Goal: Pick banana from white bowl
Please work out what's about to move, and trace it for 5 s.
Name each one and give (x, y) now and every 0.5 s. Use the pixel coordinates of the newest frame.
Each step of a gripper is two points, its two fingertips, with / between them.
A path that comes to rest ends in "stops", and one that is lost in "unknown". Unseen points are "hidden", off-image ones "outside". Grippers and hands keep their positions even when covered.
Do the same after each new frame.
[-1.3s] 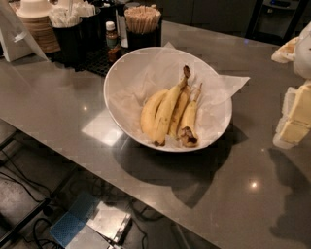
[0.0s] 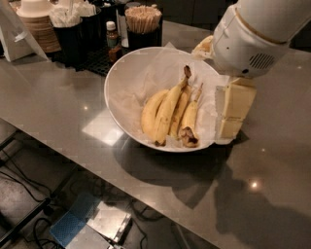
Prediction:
robot gripper: (223, 142)/(193, 56) (184, 135)/(142, 53) (162, 129)/(109, 55) (163, 123)/(116, 57) (164, 116)/(123, 59) (174, 120)/(140, 65) (188, 126)/(155, 72) (188, 126)/(153, 73) (188, 127)/(149, 75) (182, 124)/(150, 81) (177, 120)/(154, 90)

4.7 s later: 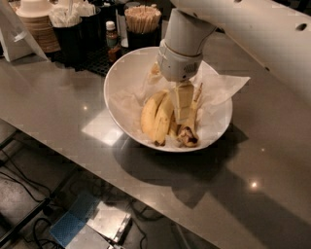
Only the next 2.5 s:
yellow banana: (168, 108) (167, 108) (163, 107) (160, 107) (164, 104) (169, 102)
robot gripper: (180, 123)/(150, 84) (176, 119)/(156, 93) (171, 115)/(159, 97) (171, 111)/(161, 95) (179, 107)/(171, 89) (186, 104)/(180, 83)

